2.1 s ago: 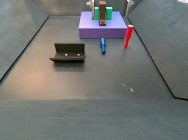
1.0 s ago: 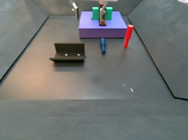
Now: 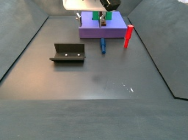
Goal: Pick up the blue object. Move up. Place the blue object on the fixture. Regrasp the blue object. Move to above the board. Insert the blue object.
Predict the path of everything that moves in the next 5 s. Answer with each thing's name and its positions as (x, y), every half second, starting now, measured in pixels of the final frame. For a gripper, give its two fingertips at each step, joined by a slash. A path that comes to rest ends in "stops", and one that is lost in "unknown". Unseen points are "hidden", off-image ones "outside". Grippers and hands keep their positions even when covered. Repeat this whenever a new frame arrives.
blue peg: (103, 46) (103, 46) (103, 46) (103, 46) (103, 46) (103, 46) (103, 46) (103, 46) (103, 45) (103, 45) (102, 41)
gripper: (80, 25)/(99, 27) (83, 28)/(101, 29) (86, 31)/(103, 31) (85, 32)/(103, 33) (88, 34)/(105, 35) (91, 38)/(108, 39) (93, 40)/(110, 42) (94, 42)/(111, 43) (98, 41)/(105, 42) (99, 41)/(107, 42) (98, 40)/(106, 41)

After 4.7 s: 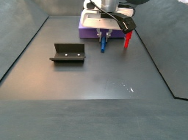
blue peg: (103, 44) (102, 38) (101, 34) (99, 35) (92, 34) (82, 27) (72, 25) (64, 26) (65, 35) (67, 43) (68, 44)
gripper: (99, 40)/(106, 41) (97, 38)/(104, 39) (97, 30)/(105, 31) (94, 30)/(102, 31) (88, 29)/(97, 31) (78, 20)/(88, 23) (66, 14)/(76, 17) (59, 16)/(69, 18) (58, 22)/(69, 23) (61, 32)/(71, 33) (62, 31)/(72, 32)

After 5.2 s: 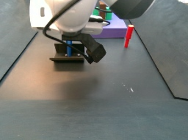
gripper: (63, 33)/(72, 34) (63, 35)/(73, 36) (64, 36)/(74, 36) (65, 36)/(74, 37) (65, 37)/(74, 37) (58, 37)/(79, 38) (54, 31)/(76, 32) (51, 22)/(74, 25) (45, 13)/(69, 16) (43, 14)/(68, 16) (53, 21)/(77, 23)

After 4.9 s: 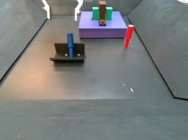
gripper: (49, 18)/(74, 21) (54, 26)/(77, 28) (53, 29)/(76, 32) (56, 31)/(78, 33) (58, 33)/(80, 35) (56, 34)/(77, 36) (56, 36)/(78, 38) (57, 37)/(78, 40) (57, 38)/(79, 40) (58, 39)/(79, 41) (62, 40)/(75, 41)

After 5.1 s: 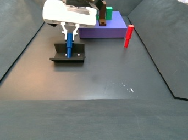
blue peg: (69, 45) (69, 45) (68, 44) (66, 39) (62, 18) hidden hidden hidden hidden hidden hidden
gripper: (64, 40)/(74, 41) (64, 39)/(73, 40) (63, 38)/(73, 39) (62, 39)/(72, 40) (54, 1)/(66, 3) outside outside outside outside outside outside

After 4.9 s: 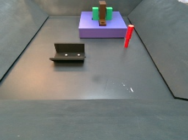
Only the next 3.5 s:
blue peg: hidden hidden (99, 1) (100, 2) (100, 2) (101, 3) (100, 4) (100, 6)
gripper: outside outside outside outside outside outside (97, 2)/(103, 2) (96, 4)/(103, 4)

